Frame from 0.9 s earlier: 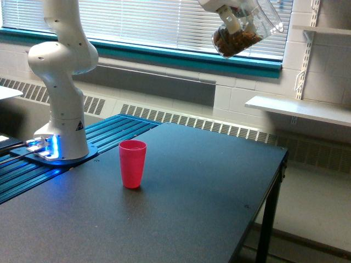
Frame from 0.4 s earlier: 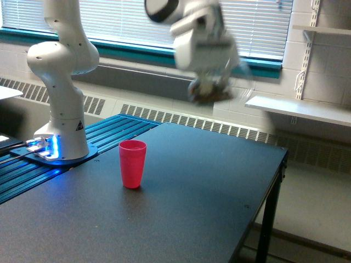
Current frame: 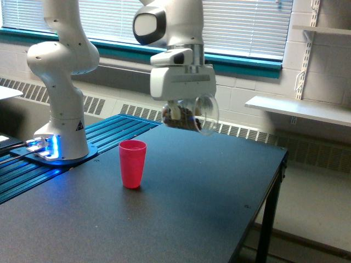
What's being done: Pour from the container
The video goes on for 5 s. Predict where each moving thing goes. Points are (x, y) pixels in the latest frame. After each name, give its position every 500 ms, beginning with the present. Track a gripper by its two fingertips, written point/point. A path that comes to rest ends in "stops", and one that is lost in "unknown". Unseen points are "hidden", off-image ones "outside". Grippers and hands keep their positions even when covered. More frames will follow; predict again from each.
clear plastic container: (190, 115) (169, 98) (155, 100) (144, 101) (139, 102) (135, 102) (132, 101) (131, 101) (130, 102) stops
pile of brown nuts: (182, 119) (160, 102) (147, 104) (138, 105) (135, 106) (134, 106) (133, 107) (132, 109) (130, 110) (128, 111) (128, 128)
dark brown nut: hidden hidden hidden hidden hidden (143, 118) (144, 133) (158, 152) (167, 155) stops
light brown nut: hidden hidden hidden hidden hidden hidden hidden hidden (200, 165) (213, 162) (222, 160)
gripper: (186, 118)/(188, 118) (168, 102)/(170, 102) (149, 105)/(151, 105) (141, 103)/(143, 103) (136, 105)/(138, 105) (132, 103)/(134, 104) (129, 103)/(131, 103) (127, 103)/(129, 103) stops

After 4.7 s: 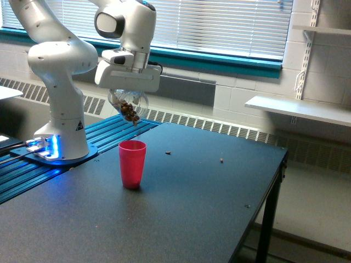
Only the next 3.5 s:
clear plastic container: (128, 102) (127, 103) (125, 103) (123, 101) (122, 100) (120, 99) (118, 97) (122, 101)
pile of brown nuts: (128, 111) (129, 139) (130, 167) (131, 180) stops
gripper: (124, 104)/(127, 104) (124, 104)/(127, 104) (123, 104)/(125, 104) (119, 102)/(121, 103) (119, 101)/(121, 101) (116, 99)/(118, 99) (113, 97)/(115, 97) (115, 100)/(118, 100)

